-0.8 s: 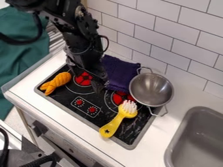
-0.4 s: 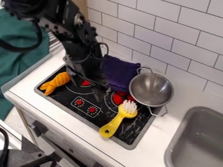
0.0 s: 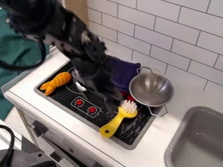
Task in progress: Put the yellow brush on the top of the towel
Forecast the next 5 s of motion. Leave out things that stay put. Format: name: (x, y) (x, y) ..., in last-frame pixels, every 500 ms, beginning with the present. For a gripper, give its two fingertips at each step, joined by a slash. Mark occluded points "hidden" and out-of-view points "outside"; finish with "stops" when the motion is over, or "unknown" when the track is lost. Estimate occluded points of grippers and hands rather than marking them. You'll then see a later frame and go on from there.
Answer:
yellow brush: (120, 117) (120, 117) (120, 117) (116, 119) (107, 123) (114, 108) (131, 82) (128, 70) (121, 67) (119, 67) (115, 68)
black robot gripper: (86, 99)/(111, 113) (96, 105)/(119, 117) (106, 110)/(126, 121) (107, 112)/(126, 123) (101, 111)/(122, 122) (109, 96)/(129, 105) (125, 73)/(145, 83) (122, 62)/(142, 71) (114, 60)/(134, 67) (113, 59)/(133, 66) (109, 58)/(132, 64)

